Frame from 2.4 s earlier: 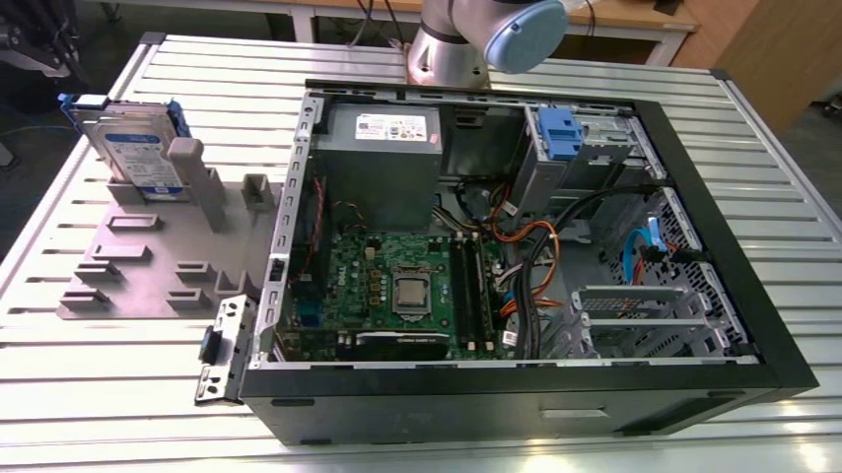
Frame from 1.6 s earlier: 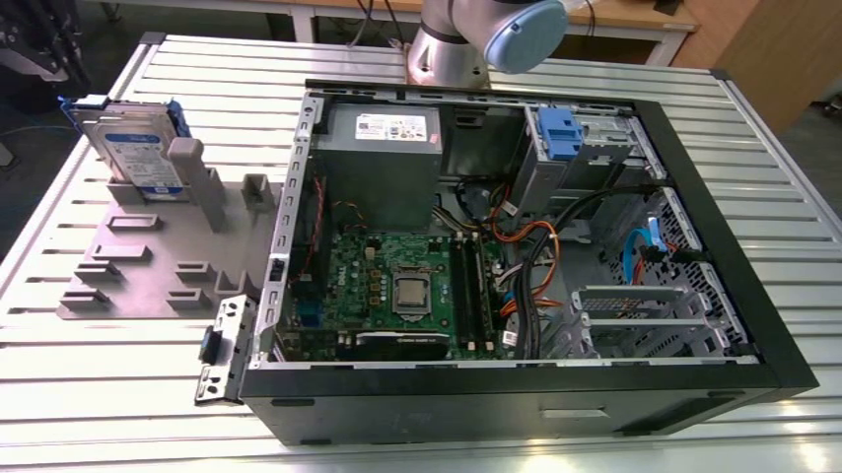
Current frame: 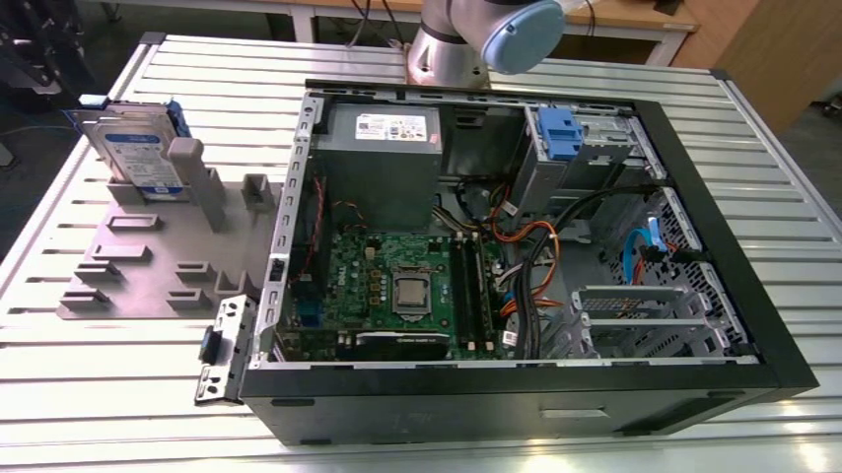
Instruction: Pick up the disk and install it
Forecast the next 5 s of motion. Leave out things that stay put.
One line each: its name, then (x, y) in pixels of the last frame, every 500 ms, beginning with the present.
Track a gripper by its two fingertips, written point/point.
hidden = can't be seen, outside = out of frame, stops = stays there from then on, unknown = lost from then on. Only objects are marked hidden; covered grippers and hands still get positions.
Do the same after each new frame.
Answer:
gripper: (86, 82)/(72, 105) (88, 84)/(72, 107) (88, 84)/(72, 107) (88, 84)/(73, 107) (91, 88)/(76, 111) (94, 89)/(79, 112) (97, 93)/(82, 116) (99, 97)/(84, 120) (100, 100)/(85, 123) stops

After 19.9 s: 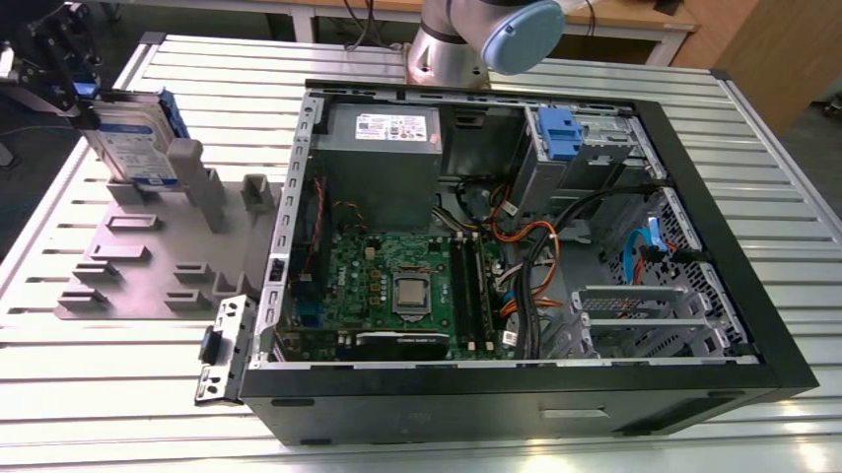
gripper: (100, 109)/(89, 125) (99, 108)/(88, 124) (97, 105)/(86, 121) (97, 104)/(85, 120) (96, 104)/(85, 120) (95, 102)/(84, 118) (95, 101)/(83, 117) (94, 99)/(82, 115) (91, 95)/(80, 111) stops

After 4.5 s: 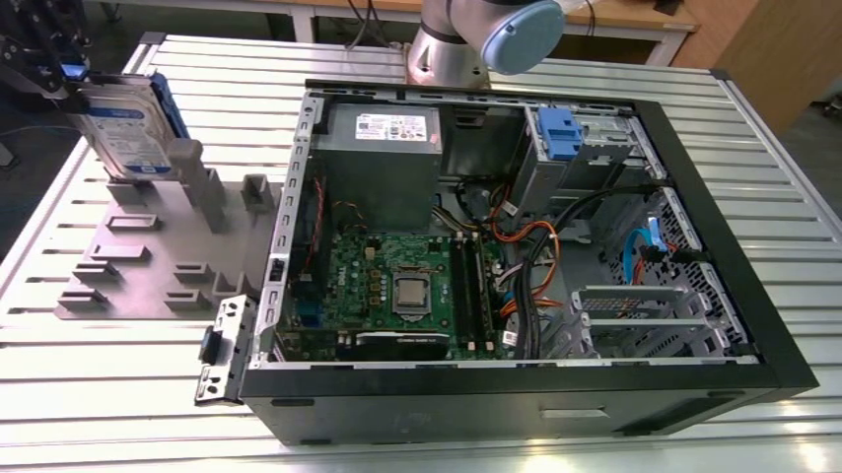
hard disk in blue caddy: (130, 126) (129, 124) (129, 123) (128, 122) (127, 120) (127, 119) (127, 118) (125, 116) (124, 113) stops
gripper: (90, 93)/(79, 109) (89, 91)/(77, 108) (88, 90)/(76, 106) (87, 88)/(75, 104) (86, 87)/(74, 103) (86, 87)/(74, 103) (86, 86)/(74, 102) (84, 83)/(72, 99) (81, 79)/(69, 95) (79, 75)/(67, 91) (77, 72)/(65, 88)

